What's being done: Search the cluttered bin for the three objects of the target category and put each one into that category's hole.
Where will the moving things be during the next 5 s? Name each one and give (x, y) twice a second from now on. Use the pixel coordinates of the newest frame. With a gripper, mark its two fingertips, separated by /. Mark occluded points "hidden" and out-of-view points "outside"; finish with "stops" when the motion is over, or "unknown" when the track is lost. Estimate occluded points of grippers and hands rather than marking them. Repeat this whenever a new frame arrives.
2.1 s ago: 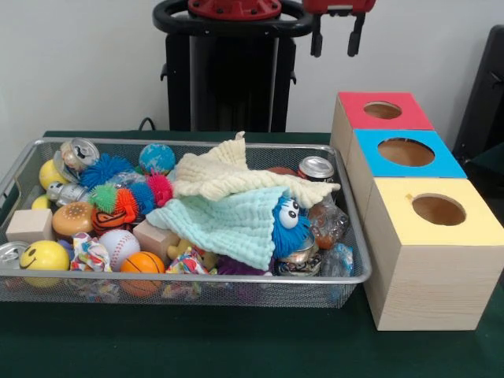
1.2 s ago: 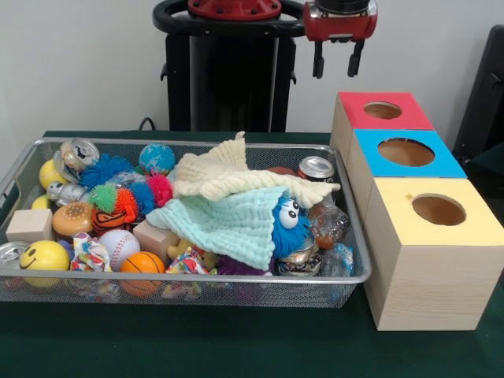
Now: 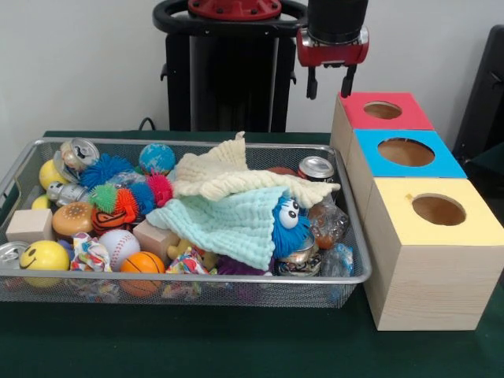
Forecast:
gripper: (338, 95)/(314, 96) (338, 103)/(313, 105) (337, 109)/(312, 112) (336, 122)/(311, 124) (321, 140)/(295, 141) (317, 148)/(292, 150) (326, 159)/(300, 159) (333, 158)/(304, 158) (323, 154)/(294, 154) (328, 154)/(297, 154) (336, 160)/(304, 159)

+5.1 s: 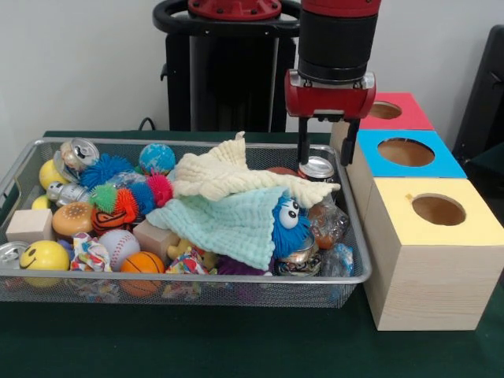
gripper: (336, 162)/(304, 162) (333, 172)/(302, 172) (316, 174)/(286, 173) (317, 185)/(284, 184) (329, 207)/(294, 206) (341, 232)/(305, 232) (345, 239)/(308, 239) (347, 243)/(310, 243) (350, 255)/(312, 254) (351, 258)/(313, 257) (351, 248)/(314, 247)

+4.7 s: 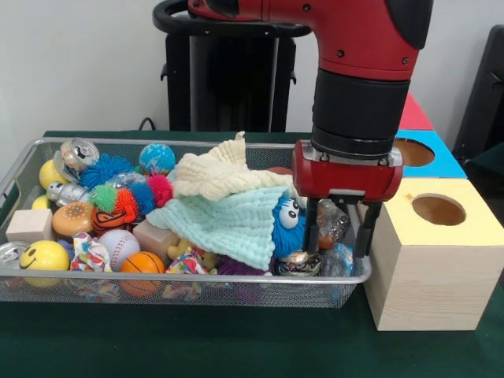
gripper: (349, 255)/(312, 254) (355, 243)/(319, 241) (350, 237)/(316, 235) (344, 237)/(310, 235) (344, 240)/(310, 237) (353, 243)/(319, 240) (348, 244)/(314, 241) (344, 248)/(311, 244) (343, 250)/(311, 245) (327, 247)/(294, 242) (315, 232)/(282, 227)

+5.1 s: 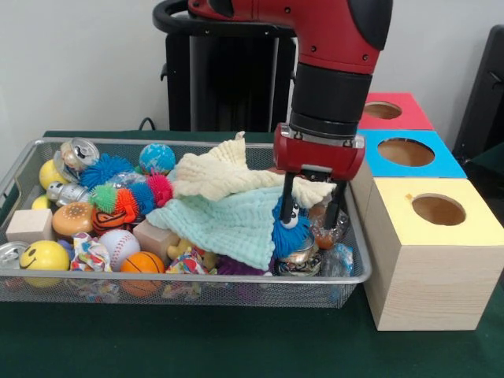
gripper: (318, 227)/(286, 222) (333, 219)/(301, 216) (371, 231)/(338, 229) (368, 243)/(335, 240) (365, 254)/(333, 251) (359, 250)/(327, 248) (361, 248)/(329, 246) (360, 248)/(328, 246) (358, 249)/(326, 248) stops

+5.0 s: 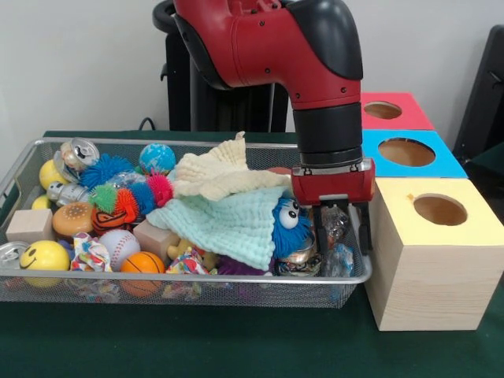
crushed plastic bottle with blue label: (336, 269) (336, 269) (334, 269) (326, 267) (329, 266) (331, 265) (330, 265) (328, 266) (327, 266) (322, 265) (306, 264)
gripper: (358, 250)/(326, 251) (358, 250)/(327, 251) (355, 249)/(323, 252) (336, 252)/(305, 255) (345, 250)/(315, 253) (345, 252)/(314, 254) (344, 252)/(316, 254) (342, 253)/(342, 253) (340, 252)/(340, 252) (329, 252)/(329, 252) (306, 251)/(306, 251)

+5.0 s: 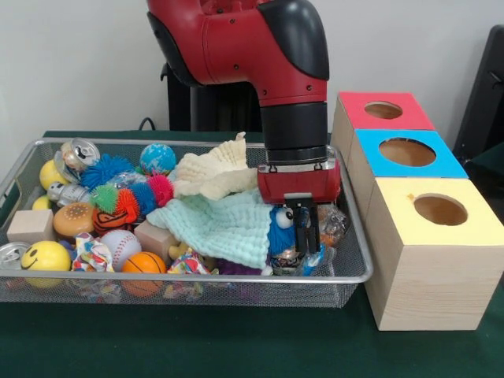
crushed plastic bottle with blue label: (306, 264) (328, 263) (332, 265) (333, 269) (333, 270) stops
gripper: (306, 251)/(306, 251) (331, 248)/(331, 248) (341, 243)/(341, 243) (339, 242)/(339, 242) (336, 241)/(336, 241) (333, 241)/(333, 241) (331, 241)/(331, 241) (337, 240)/(308, 241) (341, 240)/(312, 241) (340, 250)/(310, 250) (340, 249)/(310, 249)

